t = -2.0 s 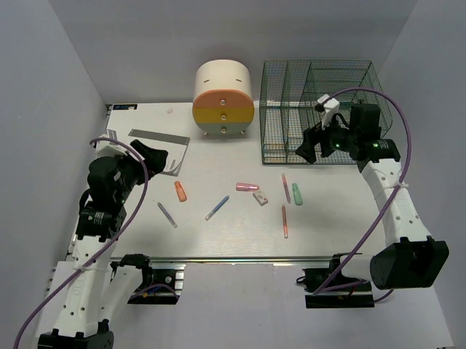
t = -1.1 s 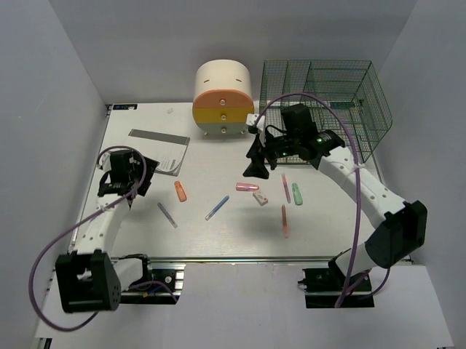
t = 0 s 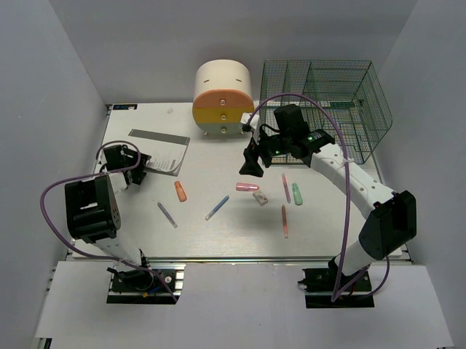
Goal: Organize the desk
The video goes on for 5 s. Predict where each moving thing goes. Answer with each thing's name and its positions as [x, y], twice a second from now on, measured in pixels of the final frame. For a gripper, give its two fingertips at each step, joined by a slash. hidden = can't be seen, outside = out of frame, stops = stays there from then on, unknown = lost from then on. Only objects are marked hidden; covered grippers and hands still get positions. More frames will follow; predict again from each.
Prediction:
white and grey paper booklet: [155, 151] [155, 151] [155, 151] [155, 151] [155, 151] [155, 150] [156, 149] [157, 148] [159, 146] [162, 143] [163, 140]
robot's left gripper: [144, 172]/[149, 157] [142, 166]/[147, 151] [144, 162]/[148, 150] [143, 163]/[147, 152] [142, 165]/[146, 154] [135, 171]/[141, 160] [137, 167]/[143, 155] [139, 164]/[144, 152] [144, 159]/[147, 148] [146, 157]/[148, 147] [148, 152]/[149, 149]

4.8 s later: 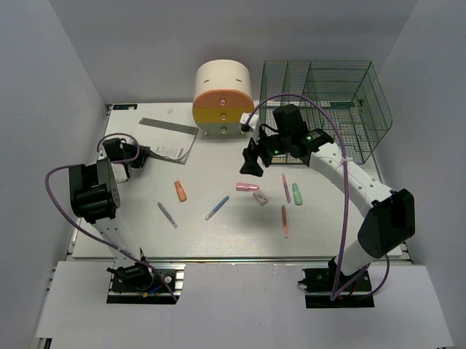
white and grey paper booklet: [163, 140] [164, 139] [164, 139] [164, 139] [165, 138] [167, 136] [168, 135] [168, 135] [168, 136] [158, 144] [150, 154]
robot's left gripper: [147, 154]/[148, 148] [148, 150]/[148, 149] [149, 147]/[149, 147] [146, 148]/[148, 140] [146, 148]/[148, 140] [148, 144]/[149, 138] [151, 145]/[153, 139] [155, 146]/[157, 139] [157, 144]/[158, 142] [153, 150]/[153, 150] [141, 148]/[141, 148]
robot's right gripper: [239, 171]/[245, 154] [240, 171]/[245, 154] [240, 172]/[246, 154] [240, 172]/[246, 155] [240, 173]/[246, 155] [240, 173]/[245, 155] [240, 174]/[245, 156] [240, 174]/[245, 156] [240, 174]/[245, 156] [237, 177]/[241, 159] [223, 180]/[225, 161]

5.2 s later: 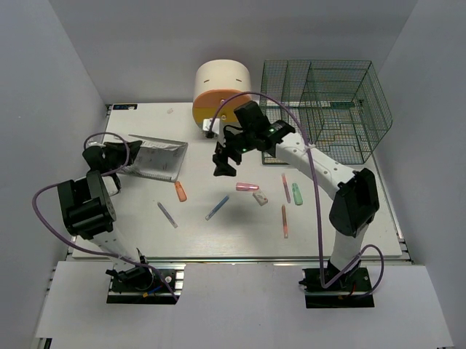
white and grey paper booklet: [149, 156] [147, 161] [146, 164] [148, 165] [150, 162] [151, 156] [152, 144] [155, 134] [159, 126] [162, 119] [166, 111]
robot's left gripper: [140, 142]/[140, 142] [141, 142]/[141, 142] [141, 140]/[141, 140] [143, 138]/[143, 138] [142, 137]/[142, 135] [139, 137]/[139, 125] [140, 151]/[141, 141] [149, 163]/[150, 153] [154, 162]/[156, 155] [165, 170]/[167, 165] [166, 172]/[169, 166]
robot's right gripper: [213, 175]/[214, 154] [175, 163]/[176, 141] [170, 156]/[173, 134] [167, 156]/[170, 141] [168, 141]/[168, 141] [172, 131]/[172, 131] [167, 112]/[167, 112] [164, 102]/[164, 102] [167, 100]/[167, 100] [171, 83]/[171, 83] [177, 65]/[177, 65]

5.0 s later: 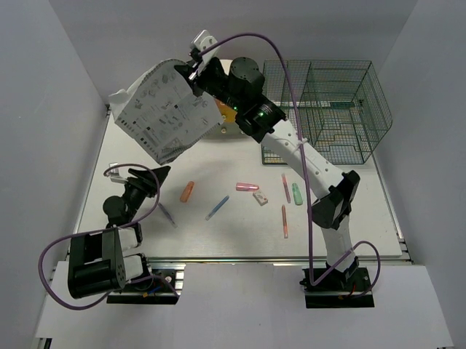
white and grey paper booklet: [166, 111] [168, 104] [172, 103] [177, 109] [178, 114] [178, 118] [184, 124] [190, 126] [187, 138] [197, 164] [197, 165]
robot's left gripper: [166, 172]/[169, 166] [156, 153]/[168, 154] [153, 162]/[169, 162] [154, 160]/[170, 162] [149, 149]/[166, 151] [157, 145]/[165, 147] [164, 147]/[165, 147] [160, 136]/[160, 136] [164, 142]/[165, 142] [170, 158]/[171, 159] [168, 157]/[169, 158]
robot's right gripper: [176, 65]/[176, 65] [185, 58]/[185, 58] [188, 64]/[188, 64] [192, 66]/[192, 66] [191, 70]/[191, 70] [189, 73]/[189, 73] [198, 82]/[198, 82] [222, 141]/[230, 116] [227, 158]/[227, 130] [201, 147]/[194, 122] [197, 159]/[190, 144]

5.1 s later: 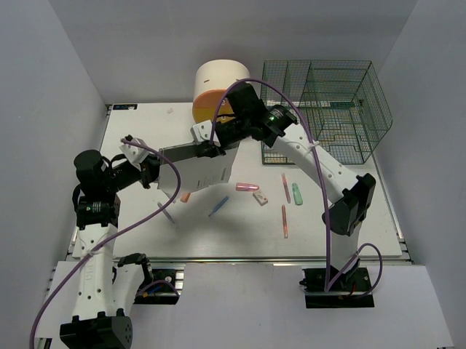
white and grey paper booklet: [197, 166] [194, 164] [197, 156] [211, 138] [219, 110] [224, 86] [216, 92] [216, 105] [218, 109] stops
robot's left gripper: [169, 158]/[170, 159] [169, 157]/[170, 158] [167, 153]/[170, 156] [134, 132]/[156, 142] [137, 132]/[158, 136] [157, 117]/[171, 124] [174, 114]/[183, 121] [183, 108]/[188, 117] [189, 112]/[193, 119] [200, 113]/[199, 116] [201, 114]/[200, 114]
robot's right gripper: [196, 157]/[192, 145] [198, 160]/[193, 148] [197, 153]/[197, 151] [221, 142]/[221, 140] [228, 97]/[229, 96] [231, 89]/[231, 89] [224, 91]/[225, 91] [224, 109]/[224, 108] [226, 113]/[226, 112] [225, 114]/[225, 113] [227, 110]/[228, 109]

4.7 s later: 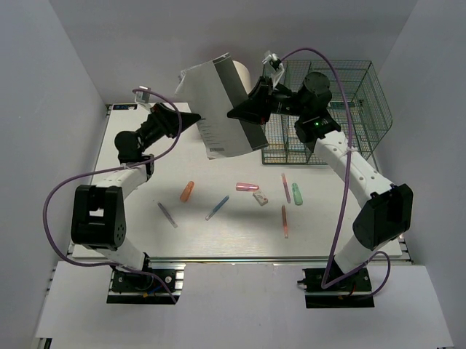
white and grey paper booklet: [222, 108] [220, 108] [219, 109] [221, 119] [223, 131] [233, 123] [260, 96] [283, 77] [288, 75] [285, 74] [279, 89]
robot's left gripper: [201, 115]/[200, 116] [201, 112]/[200, 112] [204, 110]/[203, 110] [206, 119]/[205, 120] [209, 135]/[209, 137] [209, 127]/[209, 141] [187, 120]/[202, 128] [180, 128]/[197, 132] [173, 135]/[192, 136] stops
robot's right gripper: [226, 113]/[226, 112] [227, 110]/[227, 109] [226, 111]/[226, 110] [226, 112]/[227, 109] [226, 114]/[226, 113] [231, 110]/[231, 109] [269, 78]/[270, 77] [293, 64]/[295, 64] [298, 59]/[299, 59] [293, 60]/[294, 60] [285, 78]/[287, 78]

